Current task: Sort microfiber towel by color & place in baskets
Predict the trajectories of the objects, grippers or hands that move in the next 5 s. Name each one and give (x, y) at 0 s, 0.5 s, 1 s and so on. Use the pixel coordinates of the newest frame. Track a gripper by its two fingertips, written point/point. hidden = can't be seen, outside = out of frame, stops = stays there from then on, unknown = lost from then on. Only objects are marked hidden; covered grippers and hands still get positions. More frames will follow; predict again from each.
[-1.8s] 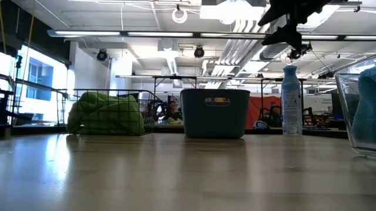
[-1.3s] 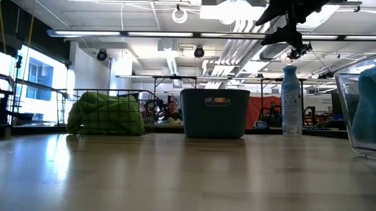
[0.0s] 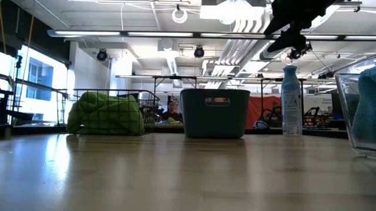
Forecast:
red microfiber towel: hidden hidden hidden hidden (5, 2) hidden hidden (199, 4) (206, 23) (211, 51) (213, 79)
robot's left gripper: outside outside outside outside outside outside outside outside (195, 19)/(195, 19) (211, 47)/(211, 47) (208, 72)/(208, 72)
robot's right gripper: (264, 35)/(268, 51) (264, 36)/(268, 51) (263, 36)/(268, 52) (263, 36)/(268, 52) (263, 36)/(268, 52) (263, 37)/(268, 52) (259, 33)/(264, 48) (252, 21)/(254, 37) outside/(241, 11) (234, 0)/(239, 15) outside/(243, 12)

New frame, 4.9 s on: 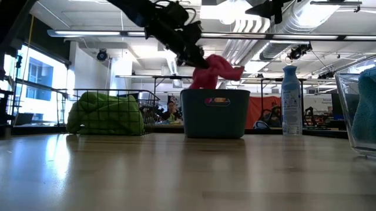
red microfiber towel: (213, 76) (213, 91) (215, 102) (216, 111) (216, 116) stops
robot's left gripper: (209, 68)/(209, 68) (208, 80)/(208, 80) (212, 93)/(212, 93) (213, 103)/(213, 104) (210, 103)/(211, 105) (204, 80)/(208, 77) (197, 33)/(200, 24) outside outside (133, 7)/(133, 7) (115, 19)/(115, 19)
robot's right gripper: outside/(243, 11) (239, 3)/(244, 16) (239, 4)/(244, 18) (239, 4)/(244, 18) (239, 4)/(244, 18) (239, 4)/(244, 18) (239, 5)/(244, 18) (239, 3)/(243, 17) outside/(241, 10) outside outside

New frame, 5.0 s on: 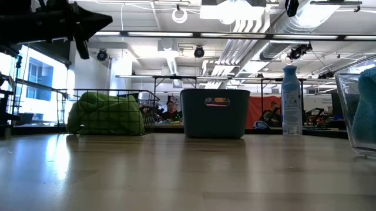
robot's left gripper: (115, 19)/(115, 19) (110, 24)/(110, 24) (107, 33)/(107, 33) (107, 47)/(107, 47) (99, 45)/(99, 45) (95, 65)/(95, 65) (94, 55)/(94, 55) (95, 42)/(95, 42) (97, 43)/(97, 43) stops

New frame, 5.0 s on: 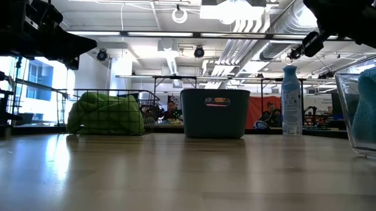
robot's right gripper: outside (307, 9)/(307, 9) (303, 36)/(303, 36) (304, 51)/(304, 51) (305, 48)/(305, 48) (306, 44)/(306, 44) stops

